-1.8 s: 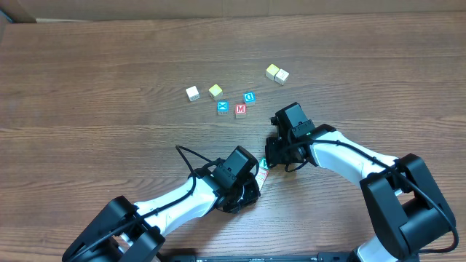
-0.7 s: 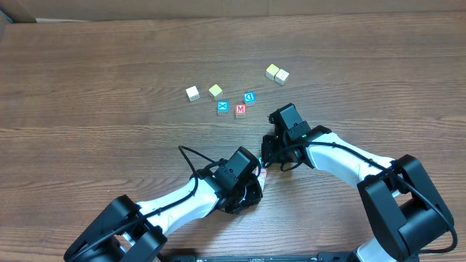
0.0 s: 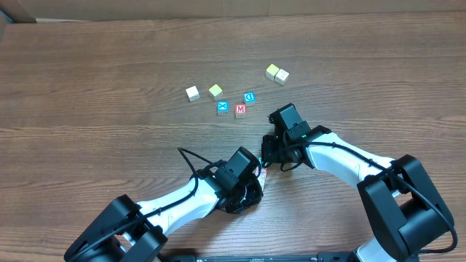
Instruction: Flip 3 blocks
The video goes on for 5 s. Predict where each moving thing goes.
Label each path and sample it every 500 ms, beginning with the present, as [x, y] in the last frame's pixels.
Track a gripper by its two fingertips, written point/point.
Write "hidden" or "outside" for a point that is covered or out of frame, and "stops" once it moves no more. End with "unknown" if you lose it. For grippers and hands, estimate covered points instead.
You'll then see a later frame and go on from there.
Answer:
robot's right gripper: [266, 154]/[266, 154] [265, 154]/[265, 154] [265, 154]/[265, 154] [265, 154]/[265, 154] [263, 154]/[263, 154] [263, 154]/[263, 154] [262, 154]/[262, 154] [260, 155]/[264, 155] [255, 155]/[262, 155] stops

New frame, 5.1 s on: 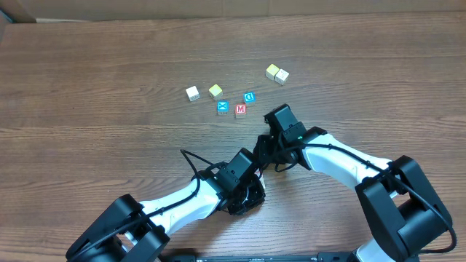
robot's left gripper: [261, 200]/[261, 200] [260, 198]/[261, 198] [260, 197]/[260, 197] [261, 200]/[261, 200] [260, 206]/[261, 206] [253, 215]/[254, 215] [235, 214]/[235, 214] [233, 213]/[233, 213] [197, 188]/[197, 188] [143, 171]/[160, 158] [101, 161]/[138, 138]
robot's right gripper: [256, 153]/[265, 154] [256, 151]/[266, 152] [257, 150]/[267, 152] [257, 150]/[267, 152] [257, 151]/[267, 152] [257, 151]/[267, 153] [257, 151]/[267, 153] [264, 143]/[275, 146] [307, 129]/[318, 135] [330, 99]/[343, 102] [360, 102]/[372, 103]

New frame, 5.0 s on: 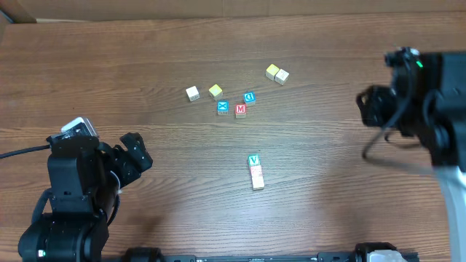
robot's right gripper: [360, 102]/[372, 103] [372, 172]/[399, 174] [358, 181]/[403, 186] [358, 181]/[403, 186] [359, 176]/[404, 179] [362, 151]/[411, 140] [327, 154]/[367, 136] [322, 156]/[361, 140] [335, 149]/[373, 145] stops

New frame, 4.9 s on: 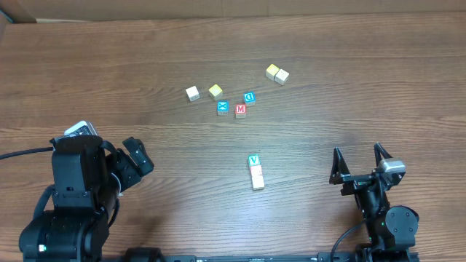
robot's left gripper: [100, 168]/[139, 144] [100, 168]/[139, 144] [98, 140]/[137, 118] [131, 140]/[168, 138] [141, 144]/[179, 150] [155, 151]/[192, 162] stops

